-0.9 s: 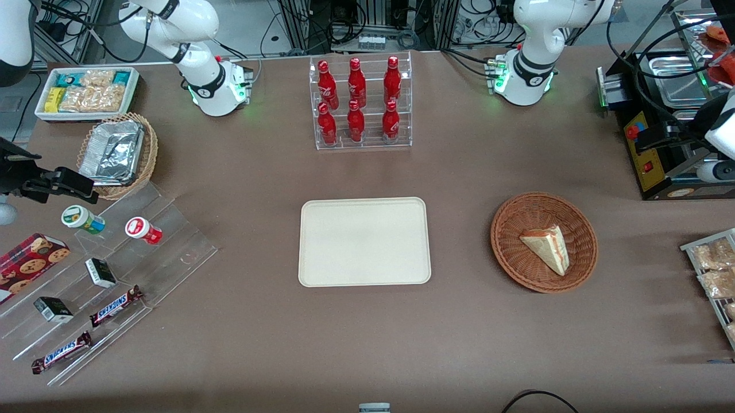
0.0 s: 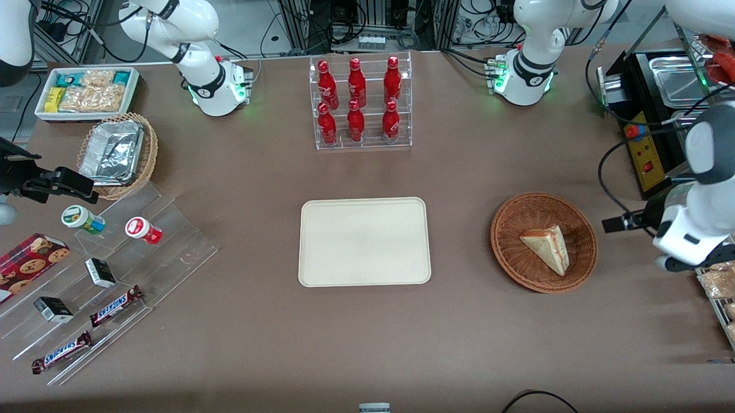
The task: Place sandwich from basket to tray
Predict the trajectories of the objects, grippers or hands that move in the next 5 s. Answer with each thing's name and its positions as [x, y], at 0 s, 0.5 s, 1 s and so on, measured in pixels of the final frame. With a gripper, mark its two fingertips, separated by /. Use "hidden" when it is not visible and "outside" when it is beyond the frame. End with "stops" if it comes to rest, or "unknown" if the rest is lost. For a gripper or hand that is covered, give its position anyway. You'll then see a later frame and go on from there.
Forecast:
triangular sandwich: [549, 248] [549, 248] [549, 248] [549, 248] [549, 248] [545, 247] [510, 237] [474, 227] [432, 229] [386, 235] [369, 239]
right gripper: [659, 249]/[671, 259] [627, 244]/[637, 256] [596, 240]/[604, 252] [568, 237]/[575, 249] [562, 238]/[569, 251] [551, 239]/[560, 251] [510, 235]/[522, 240] [468, 232]/[485, 229] [423, 233]/[442, 229] [377, 235]/[396, 234] [360, 237]/[380, 236]

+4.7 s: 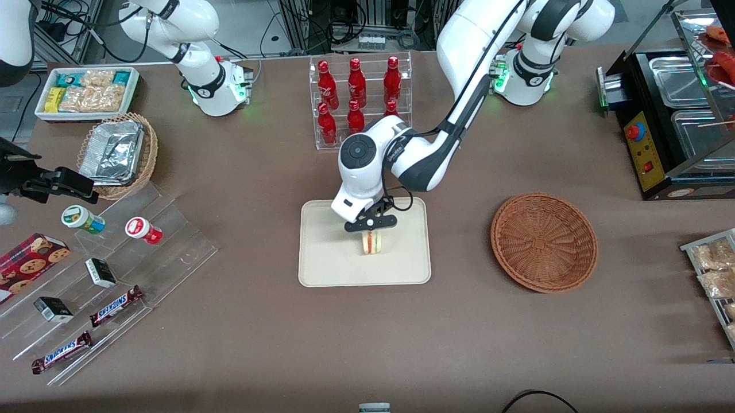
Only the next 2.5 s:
right gripper: [362, 236]/[381, 235] [359, 238]/[379, 236] [356, 240]/[377, 237] [441, 217]/[460, 219] [533, 193]/[550, 199] [601, 174]/[617, 184]

